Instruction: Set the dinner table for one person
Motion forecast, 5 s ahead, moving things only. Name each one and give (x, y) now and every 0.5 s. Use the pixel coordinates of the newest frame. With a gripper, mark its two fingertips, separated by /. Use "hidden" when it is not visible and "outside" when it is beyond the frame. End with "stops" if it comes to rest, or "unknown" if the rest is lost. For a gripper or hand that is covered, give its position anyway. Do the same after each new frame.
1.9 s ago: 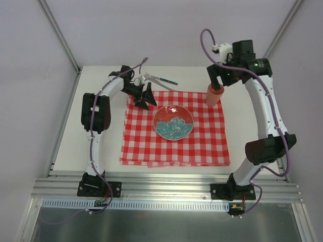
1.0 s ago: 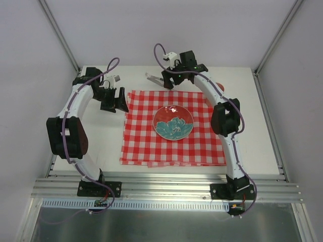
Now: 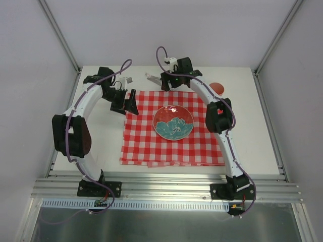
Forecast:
robot's left gripper: (126, 113)/(139, 113) (131, 111)/(143, 110) (132, 110)/(143, 109) (132, 108)/(144, 107) (132, 107)/(144, 107) (128, 81)/(140, 87) (143, 74)/(150, 87) (149, 69)/(155, 83) (157, 69)/(161, 83) (163, 72)/(169, 85) (159, 76)/(168, 81)
robot's right gripper: (162, 89)/(172, 84) (165, 90)/(176, 86) (167, 93)/(176, 83) (170, 94)/(178, 82) (172, 93)/(179, 81) (185, 88)/(197, 81) (175, 94)/(185, 85) (179, 101)/(189, 93) (178, 103)/(188, 95) (178, 103)/(188, 95) (180, 101)/(190, 94)

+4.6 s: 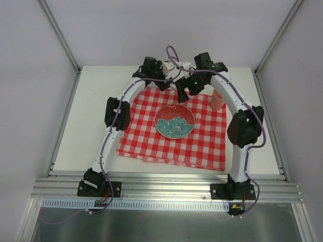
robot's left gripper: (161, 75)/(169, 86) (158, 72)/(168, 76) (160, 75)/(172, 72) (161, 81)/(171, 74) (149, 78)/(160, 72) (165, 80)/(176, 76) (165, 85)/(176, 81) (164, 85)/(175, 81) (163, 87)/(175, 85) (158, 86)/(170, 84) (154, 100)/(166, 95)

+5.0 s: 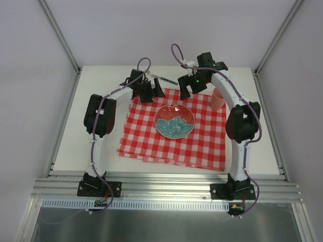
red checkered cloth: (175, 129) (175, 129) (175, 129) (175, 129) (175, 129) (175, 130) (172, 130) (169, 130) stops
red and teal plate: (175, 122) (175, 122) (175, 122) (175, 122) (174, 123) (172, 123) (170, 123) (168, 123) stops
pink cup: (218, 99) (218, 99) (218, 99) (219, 98) (215, 95) (212, 93) (210, 94) (209, 94) stops
robot's left gripper: (153, 101)/(165, 96) (146, 115)/(158, 109) (140, 96)/(154, 98) (140, 112)/(146, 113) (137, 123)/(137, 123) (130, 122)/(130, 122) (121, 110)/(135, 110) (127, 99)/(140, 100) (130, 98)/(144, 100) (133, 97)/(147, 99) (133, 97)/(147, 100)
robot's right gripper: (181, 99)/(193, 94) (181, 99)/(193, 94) (181, 98)/(193, 93) (183, 97)/(195, 92) (183, 96)/(195, 92) (179, 93)/(191, 88) (164, 81)/(175, 76) (163, 83)/(174, 85) (163, 87)/(174, 90) (162, 91)/(173, 93) (161, 94)/(171, 96)

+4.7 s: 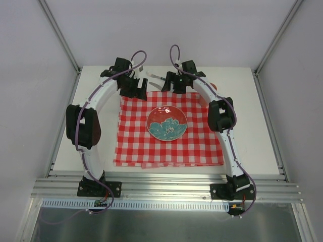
pink cup: (208, 94) (205, 94) (201, 94) (199, 93) stops
green-handled fork: (162, 79) (162, 79) (162, 79) (162, 79) (163, 78) (163, 78) (167, 76) (171, 75) stops
silver knife: (163, 89) hidden hidden hidden hidden (168, 84) (174, 83) (181, 83) stops
robot's left gripper: (133, 97)/(147, 99) (134, 97)/(148, 100) (135, 98)/(149, 100) (132, 107)/(145, 106) (129, 107)/(143, 105) (127, 106)/(141, 105) (129, 105)/(144, 106) (134, 104)/(149, 108) (133, 104)/(149, 108) (134, 103)/(149, 107) (136, 103)/(151, 107)
robot's right gripper: (162, 92)/(172, 94) (161, 95)/(171, 97) (156, 96)/(166, 98) (154, 93)/(164, 95) (146, 99)/(155, 103) (150, 91)/(161, 93) (166, 83)/(178, 86) (173, 81)/(184, 83) (189, 78)/(200, 81) (172, 80)/(181, 84) (170, 82)/(180, 86)

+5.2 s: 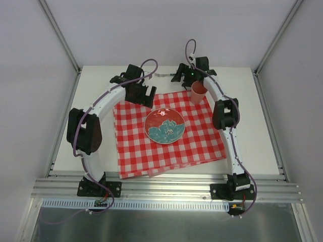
pink cup: (198, 92) (198, 92) (198, 92) (198, 92) (198, 92) (198, 92) (198, 92) (198, 94) (193, 100) (201, 110) (200, 110)
silver knife: (184, 83) (194, 85) (205, 86) (214, 88) stops
robot's left gripper: (137, 103)/(152, 107) (137, 102)/(152, 107) (139, 102)/(155, 106) (138, 102)/(154, 106) (134, 95)/(150, 98) (133, 100)/(149, 104) (135, 98)/(151, 102) (135, 98)/(151, 102) (136, 97)/(151, 101) (136, 97)/(151, 101) (139, 98)/(154, 104)
robot's right gripper: (172, 81)/(182, 85) (182, 79)/(193, 83) (196, 81)/(207, 85) (202, 75)/(214, 80) (205, 82)/(217, 86) (196, 80)/(207, 84) (192, 82)/(202, 88) (201, 91)/(211, 98) (211, 89)/(222, 96) (214, 96)/(226, 92) (217, 92)/(228, 88)

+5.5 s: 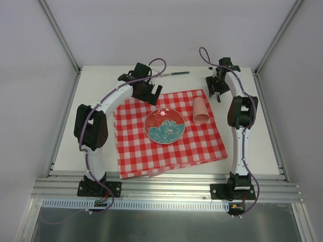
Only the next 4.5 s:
silver knife: (216, 88) (213, 87) (212, 87) (211, 88) (211, 88) (211, 88) (209, 88) (212, 90) (215, 93) (215, 93)
robot's right gripper: (210, 96)/(219, 94) (212, 96)/(218, 94) (217, 95)/(217, 95) (213, 95)/(221, 93) (208, 90)/(215, 88) (207, 92)/(212, 91) (209, 94)/(212, 94) (215, 96)/(215, 96) (220, 101)/(220, 101) (216, 99)/(224, 98)

